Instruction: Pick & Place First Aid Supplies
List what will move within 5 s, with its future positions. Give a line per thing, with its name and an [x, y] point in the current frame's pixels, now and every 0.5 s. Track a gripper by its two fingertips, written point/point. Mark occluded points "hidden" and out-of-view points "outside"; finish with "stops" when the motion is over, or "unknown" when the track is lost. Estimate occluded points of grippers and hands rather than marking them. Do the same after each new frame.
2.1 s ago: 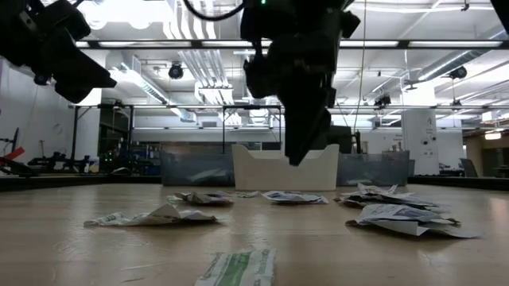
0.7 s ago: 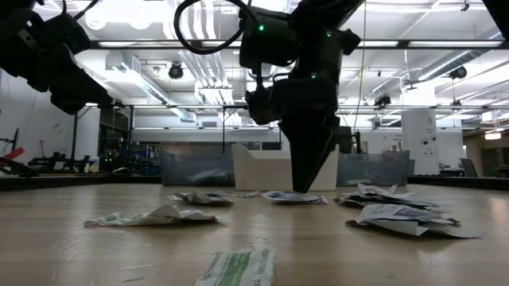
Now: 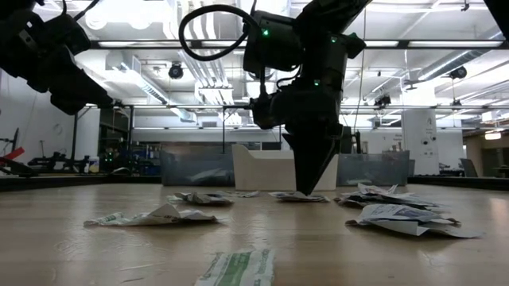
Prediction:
white packet with printed label: [298, 195] [284, 162] [280, 156] [290, 189] [292, 196] [291, 195] [291, 195] [288, 190] [283, 184] [293, 195] [279, 190]
blue and white packet: [301, 198] [286, 164] [281, 157] [290, 191] [292, 197] [291, 197] [291, 196] [288, 191] [284, 184] [292, 196] [280, 191]
robot's right gripper: [300, 199]/[300, 199] [294, 173]/[294, 173] [282, 171]/[282, 171] [290, 200]/[290, 200] [286, 190]/[286, 190] [276, 192]/[277, 191] [279, 195]/[280, 195] [283, 190]/[283, 190] [276, 180]/[276, 180] [280, 195]/[280, 195] [272, 186]/[272, 186]

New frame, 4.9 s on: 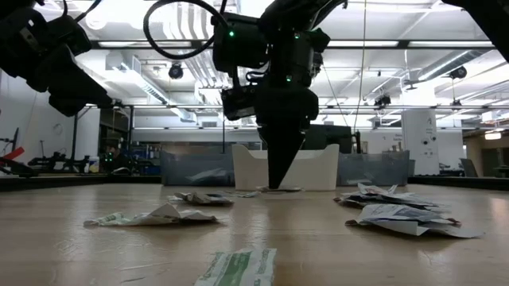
white packet with printed label: [279, 189] [278, 195] [278, 195] [281, 193] [283, 192] [282, 192] [280, 193] [289, 190] [300, 146] [299, 106] [274, 155]
blue and white packet: [280, 190] [281, 197] [281, 197] [283, 195] [284, 194] [282, 194] [280, 195] [288, 192] [292, 142] [285, 97] [270, 153]
robot's right gripper: [272, 186]/[272, 186] [272, 187]/[272, 187] [269, 188]/[269, 188] [270, 192]/[270, 192] [277, 198]/[277, 198] [270, 190]/[270, 190] [270, 188]/[270, 188] [277, 190]/[277, 190] [286, 157]/[286, 157] [282, 76]/[282, 76] [250, 170]/[250, 170]

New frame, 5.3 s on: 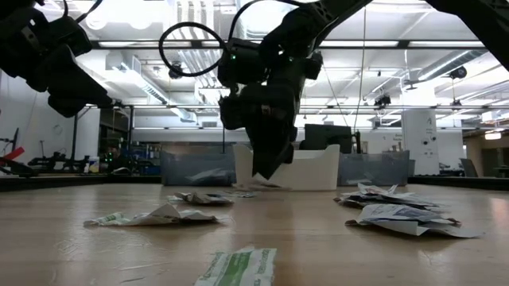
white packet with printed label: [259, 185] [276, 195] [276, 195] [277, 195] [277, 195] [278, 196] [279, 195] [285, 188] [304, 168] [289, 78] [279, 9]
blue and white packet: [260, 186] [275, 197] [275, 197] [276, 197] [277, 197] [278, 197] [279, 197] [286, 194] [301, 168] [271, 111] [237, 198]
robot's right gripper: [254, 187]/[254, 187] [270, 189]/[273, 195] [291, 189]/[293, 192] [296, 196]/[296, 197] [300, 193]/[300, 195] [299, 188]/[300, 191] [295, 192]/[295, 194] [303, 205]/[303, 204] [323, 182]/[323, 182] [300, 68]/[300, 68] [300, 4]/[300, 4]

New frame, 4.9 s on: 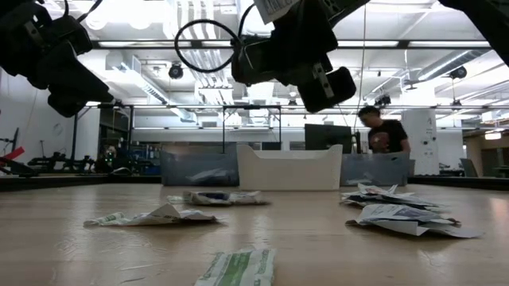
white packet with printed label: [276, 3] [289, 31] [302, 59] [299, 90] [296, 121] [289, 143] [280, 149] hidden hidden hidden hidden
robot's right gripper: outside [242, 4]/[242, 4] [309, 60]/[309, 60] [307, 86]/[307, 86] [298, 118]/[298, 118] [299, 146]/[299, 146] [294, 166]/[294, 166] [287, 163]/[286, 162] [276, 108]/[274, 112] [334, 112]/[334, 117] [375, 149]/[370, 157]

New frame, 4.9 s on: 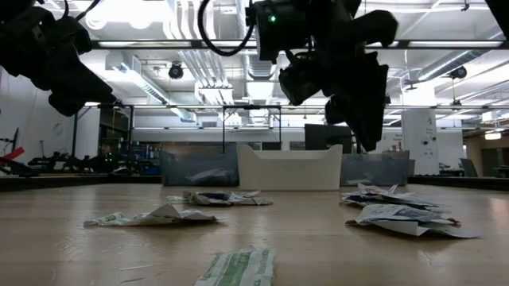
small red and white sachet: [374, 191] [374, 191] [390, 186] [380, 191] [380, 191] [380, 192] [377, 185] [348, 138] [265, 105] [285, 140] hidden
robot's right gripper: [375, 141]/[371, 148] [366, 176]/[358, 178] [373, 194]/[362, 195] [370, 176]/[359, 179] [379, 183]/[367, 187] [377, 188]/[369, 191] [366, 192]/[366, 192] [337, 113]/[337, 113] [267, 98]/[267, 98] [290, 139]/[290, 139] [293, 145]/[293, 145]

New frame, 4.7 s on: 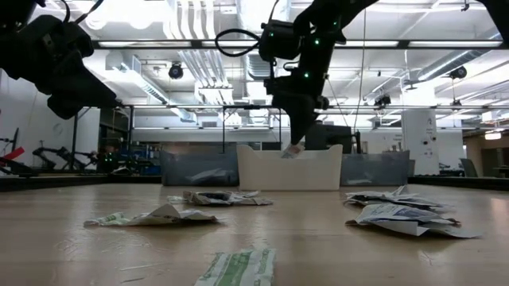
small flat white sachet: [241, 194] [241, 194] [241, 194] [241, 194] [241, 194] [239, 194] [239, 194] [239, 194] [242, 194] [251, 193] [270, 183]
robot's right gripper: [293, 143]/[293, 143] [292, 151]/[293, 150] [282, 134]/[285, 134] [267, 110]/[268, 115] [248, 147]/[252, 150] [255, 189]/[258, 189] [243, 166]/[246, 166] [241, 183]/[247, 183] [247, 200]/[253, 199] [264, 209]/[265, 209] [283, 180]/[283, 180]

